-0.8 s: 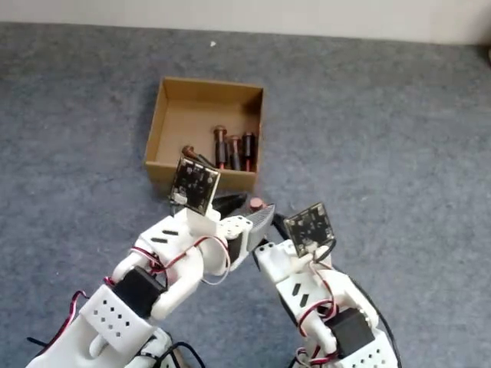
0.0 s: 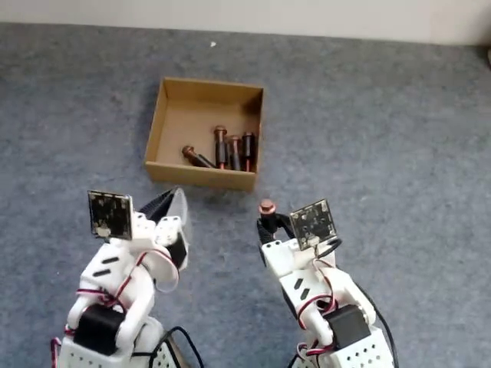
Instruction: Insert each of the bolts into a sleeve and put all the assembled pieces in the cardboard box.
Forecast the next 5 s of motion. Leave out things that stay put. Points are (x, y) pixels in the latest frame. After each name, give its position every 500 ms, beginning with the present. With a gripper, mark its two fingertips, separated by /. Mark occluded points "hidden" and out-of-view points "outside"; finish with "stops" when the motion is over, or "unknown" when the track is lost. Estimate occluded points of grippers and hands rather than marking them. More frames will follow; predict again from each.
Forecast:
copper bolt in black sleeve: (268, 217) (270, 221) (261, 172) (235, 133) (229, 134) (222, 152) stops
copper bolt in black sleeve: (221, 147) (221, 147) (221, 147) (221, 147) (220, 148) (203, 151) stops
copper bolt in slim dark sleeve: (199, 159) (199, 159) (199, 159) (199, 159) (199, 159) (191, 169) stops
left gripper: (173, 190)/(180, 189) (161, 202)/(165, 202) (162, 209)/(165, 210) (162, 213)/(165, 213) (162, 213)/(165, 214) (162, 213)/(165, 214) (162, 213)/(165, 214) (162, 213)/(165, 214) (162, 213)/(165, 214) (161, 217)/(164, 218) (157, 239)/(160, 240)
right gripper: (260, 221)/(275, 215) (262, 225)/(277, 220) (253, 179)/(269, 174) (228, 140)/(242, 136) (222, 139)/(236, 134) (227, 150)/(247, 144) (259, 192)/(278, 186) (271, 206)/(286, 202) (283, 221)/(294, 217) (294, 235)/(301, 232) (298, 251)/(304, 248)

